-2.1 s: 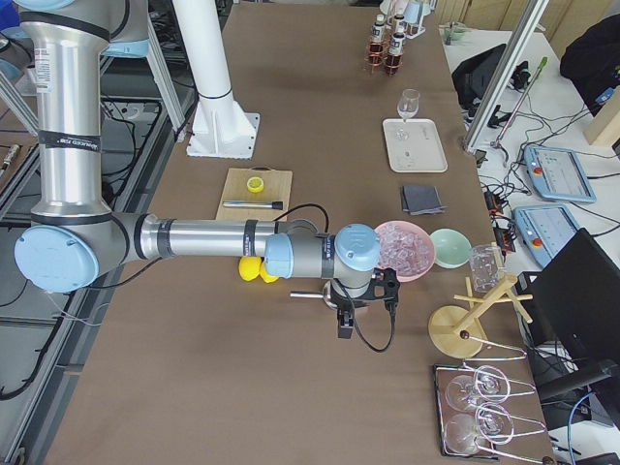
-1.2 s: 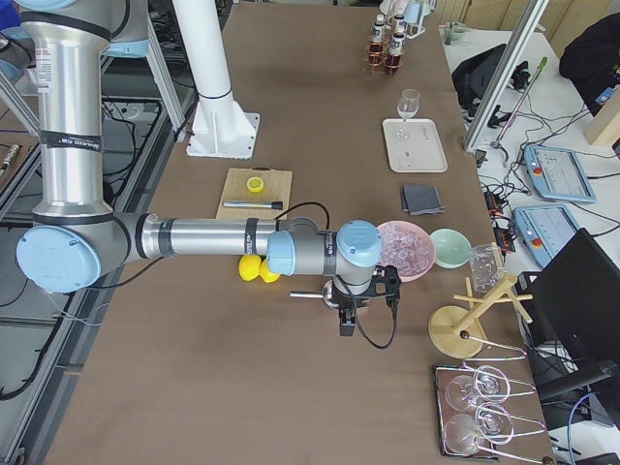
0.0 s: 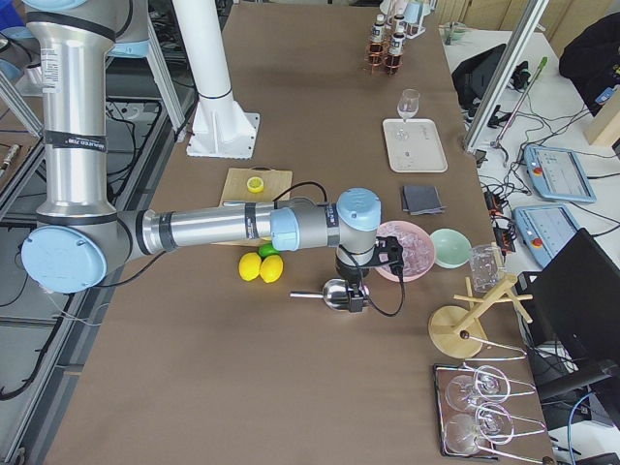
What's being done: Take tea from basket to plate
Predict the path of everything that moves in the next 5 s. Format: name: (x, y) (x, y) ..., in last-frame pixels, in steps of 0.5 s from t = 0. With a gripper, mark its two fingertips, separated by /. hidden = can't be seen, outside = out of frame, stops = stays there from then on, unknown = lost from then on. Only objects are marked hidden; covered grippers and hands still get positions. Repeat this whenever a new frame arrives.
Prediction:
robot's left gripper: outside/(330, 4) outside outside outside outside outside outside outside outside (385, 2)/(403, 4) outside
robot's right gripper: (347, 277)/(353, 309) (346, 279)/(351, 310) (343, 283)/(347, 315) (342, 285)/(346, 316) (342, 284)/(346, 316) (342, 284)/(346, 316) (341, 286)/(345, 318) stops

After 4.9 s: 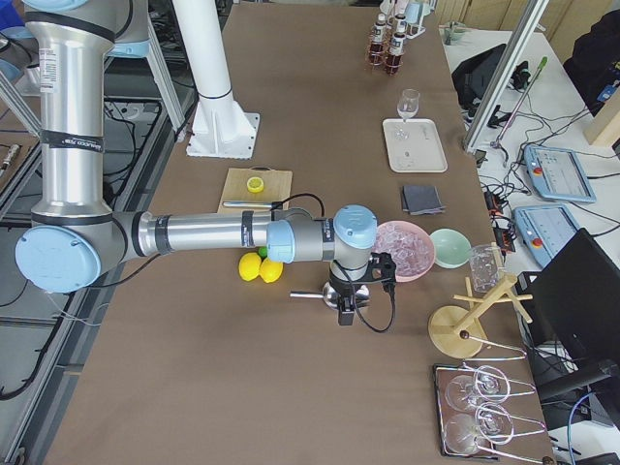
copper wire basket: (386, 50) (384, 42) (368, 59) (351, 78) (334, 96) (323, 103) (312, 111) (301, 117) (304, 119) stops
tea bottle with white cap: (394, 51) (395, 43) (380, 62) (363, 82) (347, 103) (335, 111) (323, 120) (312, 128) stops
tea bottle with white cap: (377, 40) (375, 31) (358, 48) (341, 68) (323, 87) (313, 93) (303, 99) (294, 105) (296, 107) stops
tea bottle with white cap: (397, 37) (393, 27) (379, 42) (364, 58) (350, 75) (340, 82) (330, 89) (322, 96) stops
robot's left gripper: (391, 2)/(396, 3) outside outside (362, 26)/(366, 26) (337, 46)/(342, 46) (310, 62)/(315, 63) (308, 64)/(314, 65) (307, 73)/(312, 74) stops
robot's right gripper: (340, 289)/(343, 321) (340, 289)/(343, 321) (340, 289)/(343, 321) (340, 289)/(343, 321) (339, 289)/(343, 321) (339, 292)/(341, 324) (338, 294)/(341, 326) (341, 291)/(347, 322) (343, 287)/(359, 316) (348, 237)/(371, 261) (364, 184)/(390, 201)

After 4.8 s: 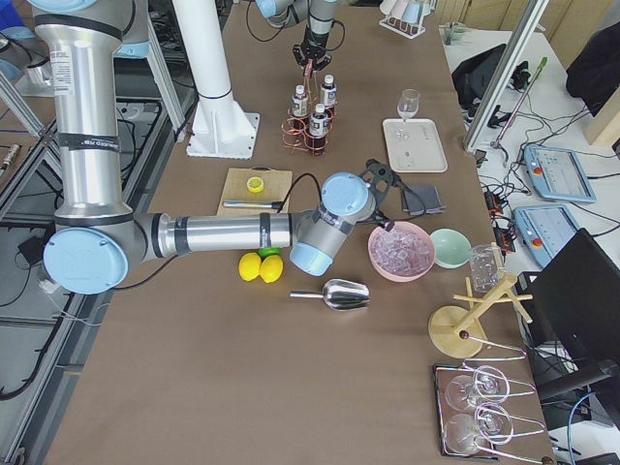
robot's right gripper: (358, 206)/(383, 224) (367, 168)/(392, 186) (348, 135)/(369, 152) (324, 109)/(346, 121) (314, 108)/(336, 117) (303, 105)/(325, 115) (301, 103)/(323, 112) (302, 104)/(323, 113) (305, 104)/(323, 111) stops

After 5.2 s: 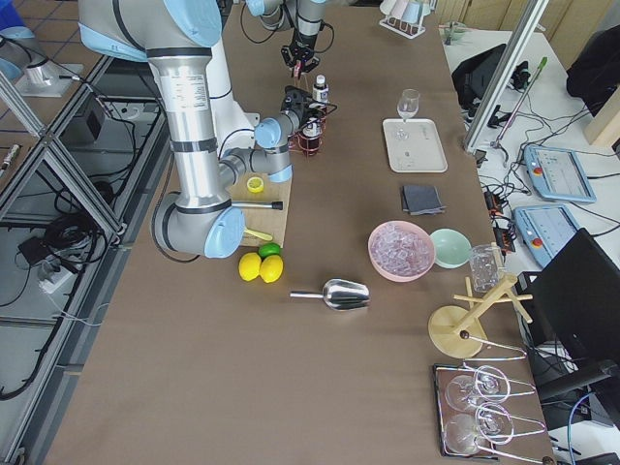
copper wire basket: (300, 124) (300, 124) (300, 124) (300, 124) (300, 123) (306, 115) (319, 101) (343, 76) (374, 44) (380, 40) (387, 35)
tea bottle with white cap: (311, 132) (313, 119) (315, 106) (325, 101) (349, 115) (375, 126) (399, 128) (415, 130) (425, 131) (418, 136) (411, 141)
tea bottle with white cap: (293, 110) (293, 110) (293, 110) hidden hidden (298, 103) (312, 89) (337, 64) (367, 33) (373, 30) (379, 27)
tea bottle with white cap: (320, 100) (320, 100) (320, 100) (320, 100) hidden hidden (346, 78) (364, 59) (392, 30) (396, 28) (399, 25)
robot's left gripper: (294, 79)/(299, 80) (293, 79)/(298, 81) (293, 79)/(298, 81) (293, 79)/(298, 81) (294, 77)/(299, 79) (302, 64)/(307, 66) (321, 46)/(326, 48) (359, 5)/(364, 7) outside outside outside
robot's right gripper: (312, 105)/(319, 108) (314, 95)/(321, 98) (316, 77)/(324, 80) (333, 70)/(341, 73) (356, 89)/(364, 91) (382, 99)/(390, 101) (412, 100)/(420, 103) (429, 96)/(436, 101) (434, 105)/(441, 111) (427, 112)/(433, 118) (421, 116)/(426, 122)

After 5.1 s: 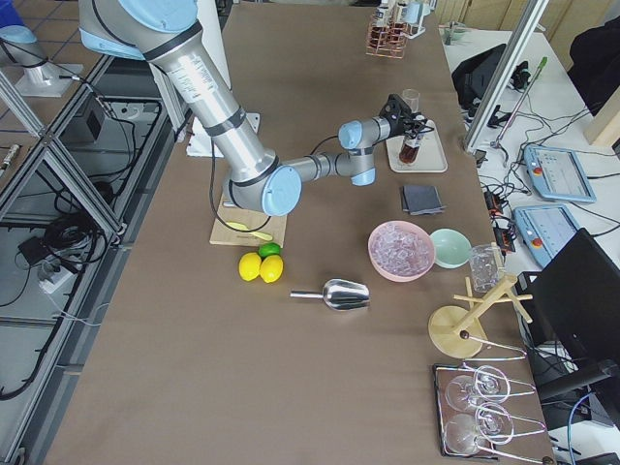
robot's right gripper: (420, 116)/(426, 122) (419, 118)/(425, 124) (412, 113)/(425, 125) (407, 104)/(423, 120) (393, 101)/(409, 116) (376, 105)/(393, 121) (364, 116)/(379, 134) (354, 179)/(365, 202) (331, 251)/(334, 280) (317, 293)/(314, 325) (314, 299)/(309, 331)

